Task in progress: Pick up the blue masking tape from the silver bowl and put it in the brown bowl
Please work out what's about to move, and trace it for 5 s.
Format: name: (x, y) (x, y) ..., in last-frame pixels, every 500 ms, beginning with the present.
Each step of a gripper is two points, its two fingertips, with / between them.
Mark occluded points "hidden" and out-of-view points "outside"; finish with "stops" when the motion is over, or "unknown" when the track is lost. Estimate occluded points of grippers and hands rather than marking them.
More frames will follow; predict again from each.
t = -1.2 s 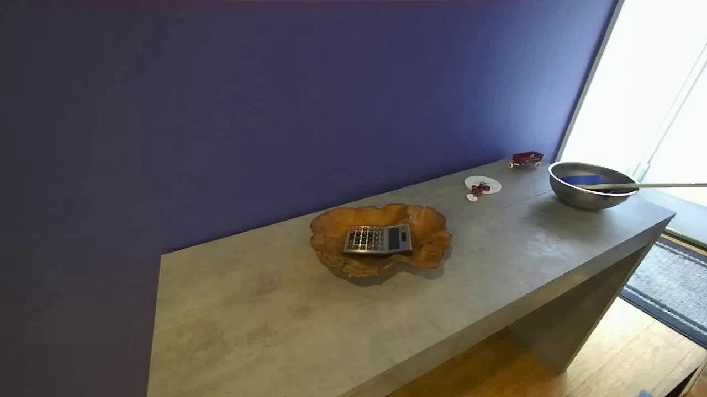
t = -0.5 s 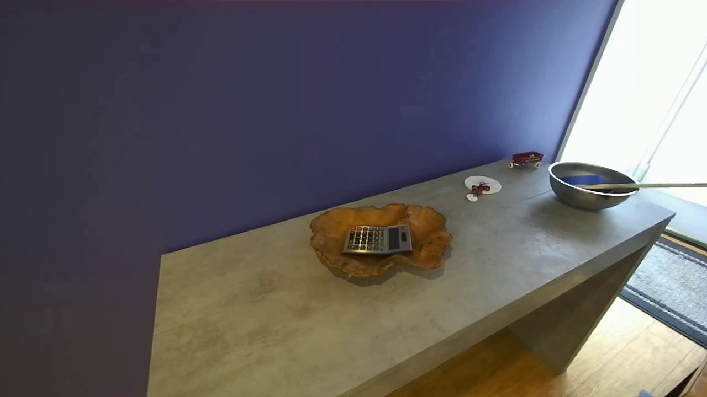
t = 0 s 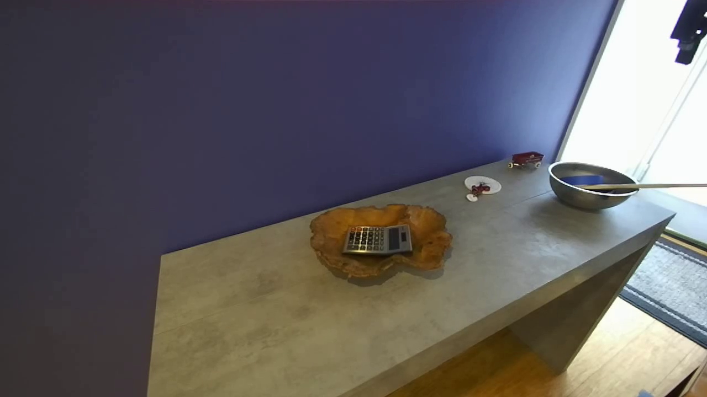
blue masking tape roll: (582, 183) (582, 183) (582, 183) (582, 183) (582, 183) (582, 183) (584, 181) (587, 177) (591, 172) (570, 164) (542, 155)
gripper: outside/(683, 61) outside/(680, 75) outside/(670, 86) (654, 132)/(628, 137) (616, 168)/(594, 171) (595, 170)/(574, 173) (580, 172)/(563, 176) (582, 179)/(575, 181) (581, 181)/(578, 182) (573, 155)/(571, 156) (542, 162)/(542, 164)

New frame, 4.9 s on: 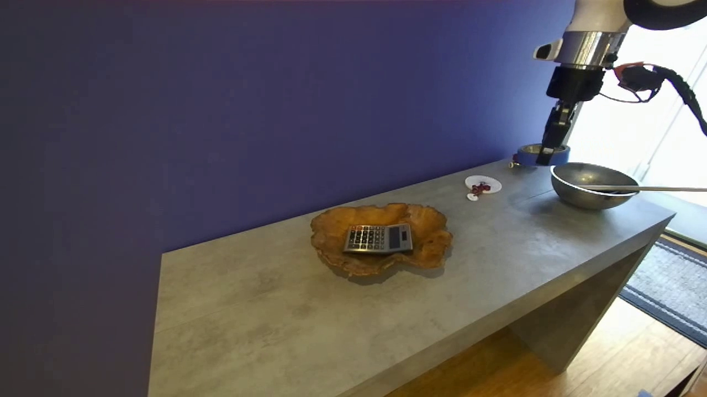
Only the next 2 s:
blue masking tape roll: (544, 156) (533, 151) (452, 158) (385, 185) (359, 222)
gripper: (542, 162)/(541, 164) (534, 159)/(534, 161) (453, 166)/(455, 169) (378, 200)/(380, 203) (364, 233)/(368, 237)

